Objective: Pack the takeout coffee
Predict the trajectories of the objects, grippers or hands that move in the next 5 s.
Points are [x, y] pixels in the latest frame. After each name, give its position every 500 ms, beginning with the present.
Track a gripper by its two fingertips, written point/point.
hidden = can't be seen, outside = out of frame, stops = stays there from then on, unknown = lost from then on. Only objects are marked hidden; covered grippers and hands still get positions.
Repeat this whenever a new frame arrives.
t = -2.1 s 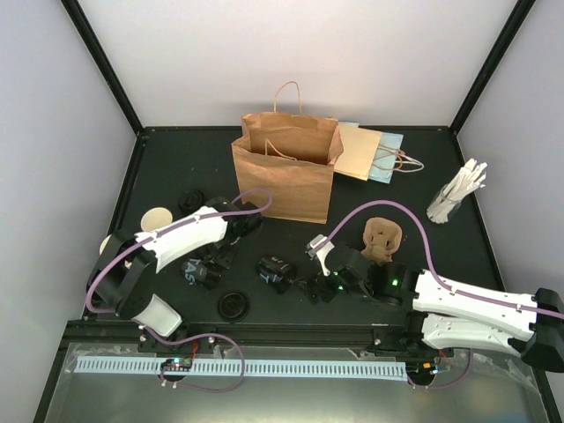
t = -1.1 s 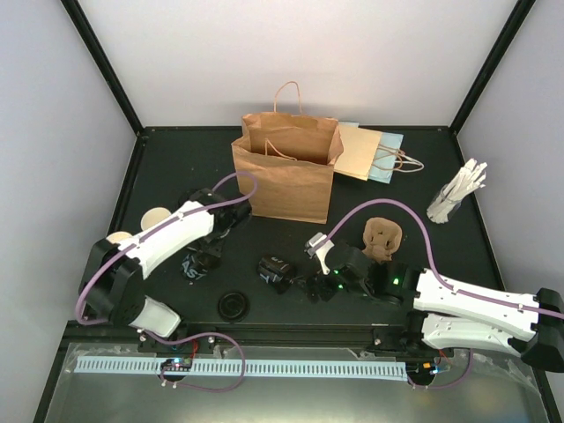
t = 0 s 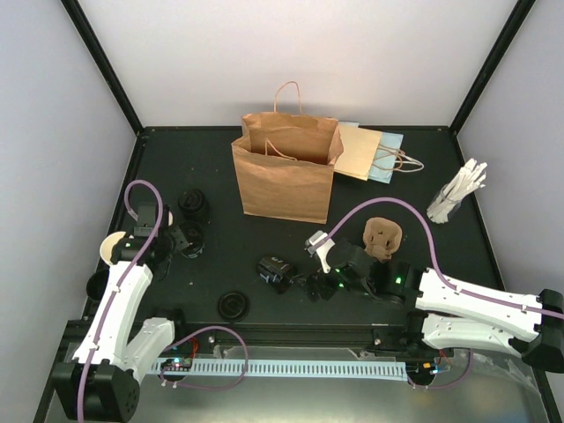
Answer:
black printed coffee cup: [189, 241] [183, 242] [177, 246] [177, 250] [175, 254] [174, 255] [174, 255] hidden [174, 255] stops
left gripper: [186, 248]/[182, 228] [182, 249]/[177, 231] [178, 253]/[174, 234] [178, 256]/[174, 238] [178, 257]/[174, 239] [178, 255]/[175, 238] [180, 251]/[177, 235] [221, 255]/[218, 235] [273, 283]/[278, 261] [287, 294]/[284, 271] [281, 292]/[284, 271]
right gripper: [308, 298]/[295, 278] [308, 298]/[295, 278] [308, 298]/[296, 278] [308, 298]/[296, 278] [308, 298]/[296, 278] [308, 298]/[296, 278] [308, 298]/[296, 278] [312, 283]/[302, 264] [326, 271]/[322, 250] [355, 269]/[355, 245] [362, 269]/[363, 244]

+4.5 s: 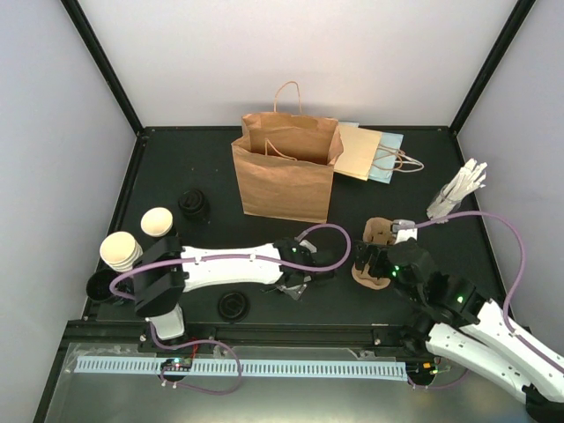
black printed coffee cup: [277, 273] [278, 274] [283, 270] [288, 263] stops
left gripper: [287, 294]/[284, 271] [280, 292]/[284, 271] [281, 286]/[287, 267] [281, 271]/[290, 254] [283, 264]/[293, 248] [285, 265]/[295, 250] [283, 263]/[292, 248] [280, 259]/[285, 241] [254, 266]/[255, 246] [241, 290]/[243, 270] [235, 313]/[246, 297]
right gripper: [357, 269]/[357, 245] [362, 269]/[364, 244] [360, 268]/[362, 245] [356, 267]/[359, 244] [352, 268]/[354, 246] [349, 269]/[349, 248] [347, 267]/[346, 247] [343, 260]/[342, 238] [351, 241]/[352, 218] [349, 238]/[349, 215] [345, 245]/[342, 221]

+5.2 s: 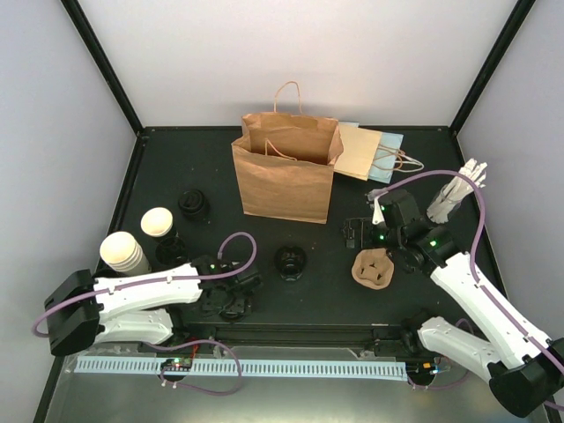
black round cup lid: [233, 306] [233, 306] [233, 306] [233, 306] [233, 306] [233, 306] [234, 304] [242, 294] [261, 273] [276, 264] [289, 260]
left gripper: [229, 315]/[247, 305] [227, 315]/[248, 305] [225, 313]/[246, 304] [223, 311]/[245, 304] [221, 309]/[244, 303] [221, 309]/[244, 303] [222, 307]/[245, 300] [231, 297]/[253, 290] [252, 276]/[272, 269] [266, 265]/[286, 260] [278, 259]/[300, 256]
right gripper: [345, 246]/[342, 223] [346, 248]/[343, 225] [346, 248]/[343, 225] [346, 248]/[343, 225] [346, 249]/[343, 226] [346, 249]/[342, 226] [345, 249]/[342, 226] [343, 250]/[340, 227] [340, 253]/[335, 231] [337, 257]/[331, 236] [333, 261]/[327, 240]

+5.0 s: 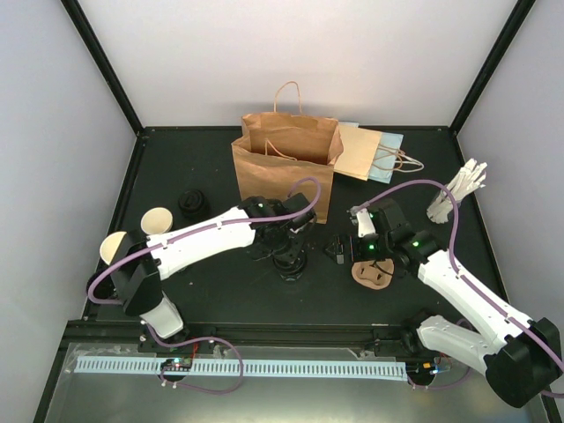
left gripper: [279, 259]/[300, 256] [279, 257]/[301, 257] [279, 256]/[302, 258] [281, 255]/[303, 258] [282, 253]/[303, 258] [280, 258]/[299, 254] [279, 264]/[297, 252] [283, 267]/[301, 257] stops

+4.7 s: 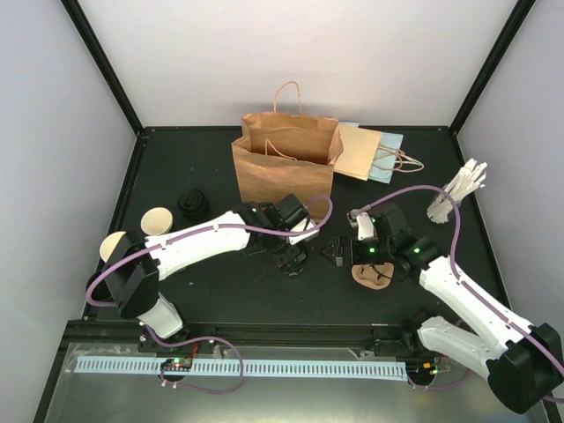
right gripper: [330, 263]/[324, 243] [326, 261]/[319, 242] [320, 261]/[313, 242] [315, 262]/[309, 243] [312, 263]/[306, 244] [312, 263]/[306, 244] [313, 261]/[307, 242] [316, 257]/[310, 239] [316, 256]/[310, 237] [314, 254]/[309, 236] [313, 251]/[308, 233]

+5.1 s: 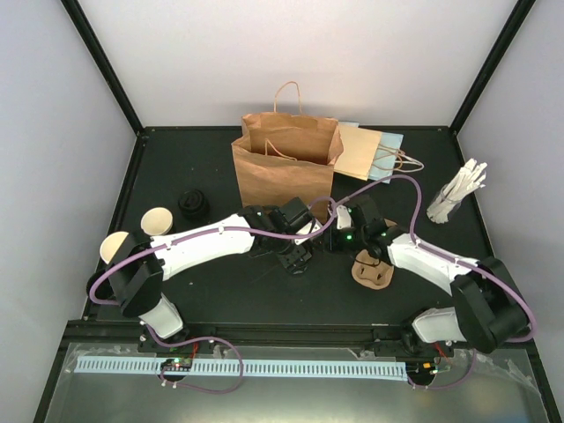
right gripper: [313, 249]/[308, 232] [312, 248]/[307, 231] [314, 249]/[308, 232] [318, 254]/[313, 236] [321, 261]/[316, 243] [323, 268]/[316, 250] [322, 267]/[315, 249] [322, 268]/[315, 250] [323, 269]/[316, 251] [321, 268]/[315, 250] [318, 265]/[313, 248]

